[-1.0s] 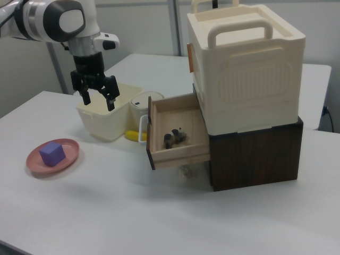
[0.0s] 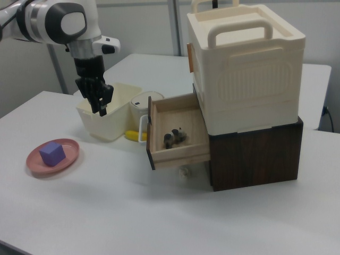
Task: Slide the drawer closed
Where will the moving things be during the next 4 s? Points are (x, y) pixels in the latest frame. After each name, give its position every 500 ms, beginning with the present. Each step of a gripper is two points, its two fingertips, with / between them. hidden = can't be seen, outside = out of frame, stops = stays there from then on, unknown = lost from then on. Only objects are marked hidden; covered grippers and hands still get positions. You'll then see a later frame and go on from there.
wooden drawer with white handle: (178, 130) (178, 130) (182, 130) (200, 127) (218, 124) (230, 123) stops
gripper: (105, 115)/(96, 111) (121, 134)/(121, 133) (137, 136)/(137, 136) (161, 134)/(161, 134) (191, 132)/(191, 132) (193, 136)/(193, 136) (158, 122)/(158, 122) (133, 109)/(119, 106) unknown

